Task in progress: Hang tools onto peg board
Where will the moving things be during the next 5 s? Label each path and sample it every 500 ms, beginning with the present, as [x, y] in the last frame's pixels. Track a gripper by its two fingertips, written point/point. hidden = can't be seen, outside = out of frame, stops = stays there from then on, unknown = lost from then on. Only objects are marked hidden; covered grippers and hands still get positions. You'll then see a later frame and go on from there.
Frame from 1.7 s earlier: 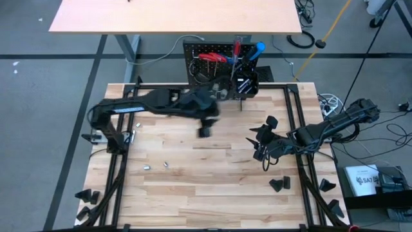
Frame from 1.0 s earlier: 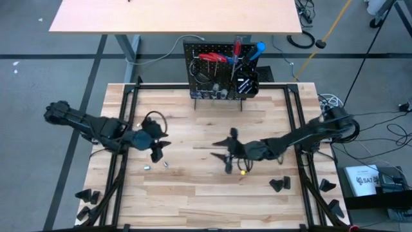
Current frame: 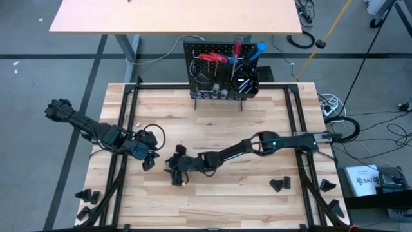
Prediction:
small silver socket: [165, 164] [165, 164] [164, 165] hidden [194, 148] [195, 148] [196, 148] [198, 148] [199, 148] [201, 148] [214, 128]
robot's left gripper: [158, 149]/[160, 156] [160, 147]/[162, 154] [161, 148]/[163, 155] [163, 150]/[165, 158] [175, 152]/[175, 157] [188, 146]/[188, 149] [202, 149]/[202, 153] [203, 147]/[203, 151] [202, 148]/[203, 150] [202, 149]/[202, 151] [204, 140]/[204, 141]
robot's right gripper: [164, 168]/[166, 161] [165, 165]/[167, 158] [165, 165]/[165, 163] [173, 160]/[173, 159] [196, 147]/[196, 146] [199, 149]/[200, 148] [200, 150]/[200, 148] [200, 148]/[201, 147] [201, 148]/[201, 147] [201, 149]/[202, 141] [220, 149]/[222, 138]

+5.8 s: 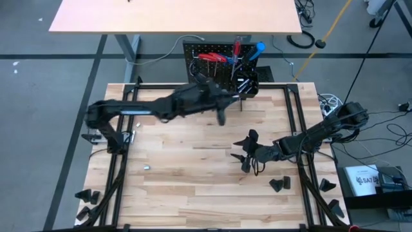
small silver socket: [236, 96] [240, 91] [244, 86] [247, 82] stops
wide silver socket: [147, 168] [147, 168] [147, 168] [147, 168] [147, 168] hidden hidden hidden hidden hidden [199, 126]
robot's left gripper: [236, 95]/[237, 97] [248, 81]/[250, 83] [245, 79]/[249, 86] [205, 106]/[205, 114] [158, 146]/[159, 154] [149, 164]/[149, 171] [147, 164]/[147, 171] [148, 165]/[148, 171] [149, 167]/[149, 170] [166, 163]/[166, 166] [200, 127]/[201, 130]

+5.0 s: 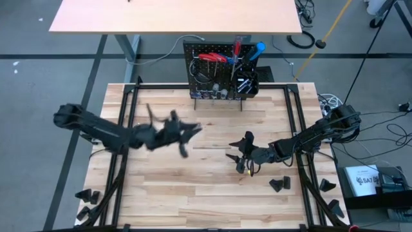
wide silver socket: [199, 126] [221, 104] [242, 83] hidden [241, 80] stops
robot's left gripper: [200, 127]/[201, 130] [236, 94]/[237, 97] [247, 78]/[248, 80] [245, 76]/[249, 83] [223, 86]/[227, 95] [158, 109]/[164, 116] [141, 125]/[147, 130] [136, 122]/[142, 126] [135, 124]/[142, 127] [135, 121]/[142, 123] [137, 123]/[144, 125]

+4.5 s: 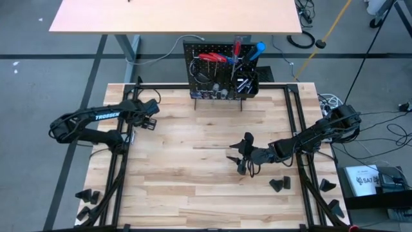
short silver socket: hidden hidden hidden hidden hidden [205, 111] [225, 99] [240, 90] [243, 89] stops
robot's left gripper: [135, 121]/[142, 123] [137, 123]/[144, 125] [139, 124]/[146, 127] [143, 126]/[145, 127] [152, 120]/[153, 120] [193, 107]/[193, 108] [229, 103]/[230, 104] [245, 80]/[247, 82] [243, 75]/[245, 79] [241, 77]/[246, 84] [208, 100]/[210, 109]

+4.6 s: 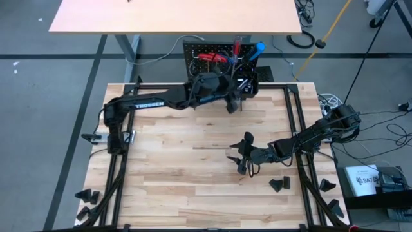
long silver socket: [133, 137] [133, 137] [133, 137] [133, 137] [133, 137] [133, 137] [134, 138] [136, 140] [140, 141] stops
robot's left gripper: [239, 80]/[244, 87] [191, 108]/[193, 116] [148, 121]/[154, 126] [142, 131]/[149, 133] [140, 131]/[145, 132] [132, 130]/[138, 131] [134, 134]/[139, 136] [135, 135]/[140, 137] [145, 138]/[149, 140] stops

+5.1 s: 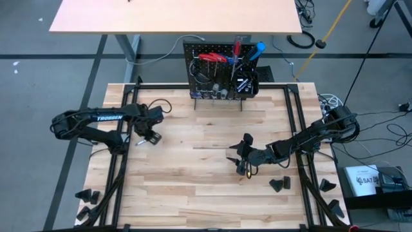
long silver socket: [142, 142] [142, 144] [142, 145] hidden [205, 122] [219, 107] [242, 81] [247, 79] [247, 82] stops
robot's left gripper: [146, 136]/[150, 139] [143, 141]/[147, 144] [145, 144]/[148, 148] [150, 145]/[151, 147] [187, 133]/[188, 135] [225, 102]/[226, 104] [245, 76]/[246, 79] [249, 73]/[250, 76] [244, 70]/[249, 78] [247, 80]/[252, 91] [232, 99]/[234, 112]

